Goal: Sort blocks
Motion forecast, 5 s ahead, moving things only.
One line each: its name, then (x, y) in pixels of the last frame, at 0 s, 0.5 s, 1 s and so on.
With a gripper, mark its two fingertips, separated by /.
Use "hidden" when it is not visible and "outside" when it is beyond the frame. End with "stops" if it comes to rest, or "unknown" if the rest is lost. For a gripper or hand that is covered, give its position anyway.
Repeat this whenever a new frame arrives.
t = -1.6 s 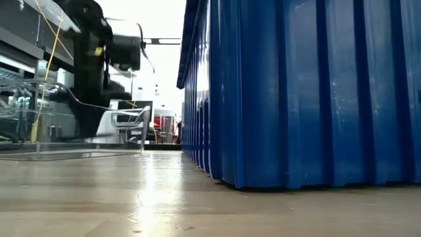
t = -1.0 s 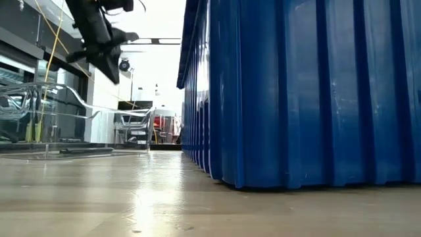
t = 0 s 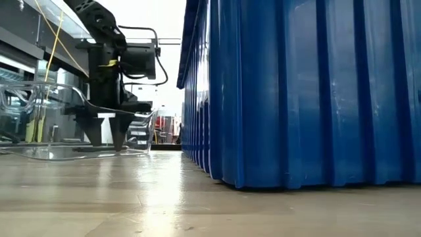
clear plastic bin: (76, 120) (78, 121) (80, 122) (80, 122) (80, 122) (80, 122) (80, 122) (80, 122) (80, 122) (73, 123) (67, 123)
long black bar: (99, 149) (108, 104) (117, 59) hidden hidden hidden hidden hidden hidden hidden hidden
black gripper: (97, 147)/(118, 151) (113, 116)/(129, 116) (130, 85)/(140, 81) outside outside outside outside outside outside outside outside

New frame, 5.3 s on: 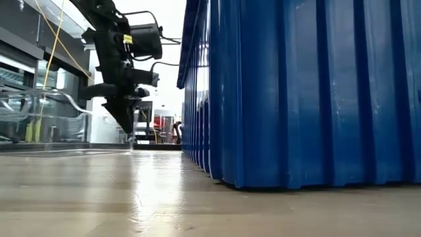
large blue ribbed tote: (303, 92) (303, 92) (303, 92) (303, 92) (291, 95) (256, 97) (217, 96) stops
black gripper: (128, 134)/(132, 132) (148, 85)/(151, 84) (160, 55)/(162, 55) outside (142, 25)/(144, 22) outside outside outside outside outside outside

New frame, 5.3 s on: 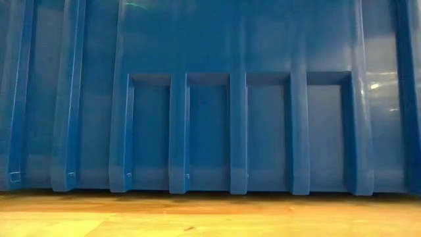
large blue ribbed tote: (214, 96) (205, 99) (209, 98) stops

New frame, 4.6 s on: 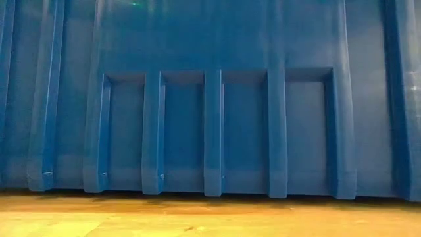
large blue ribbed tote: (210, 97) (212, 97) (213, 97) (214, 96) (228, 94) (238, 93) (248, 93) (253, 93) stops

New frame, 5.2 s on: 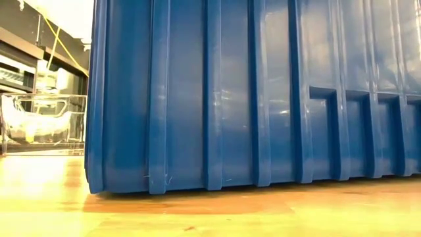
large blue ribbed tote: (253, 93) (242, 92) (231, 91) (220, 92) (213, 93) stops

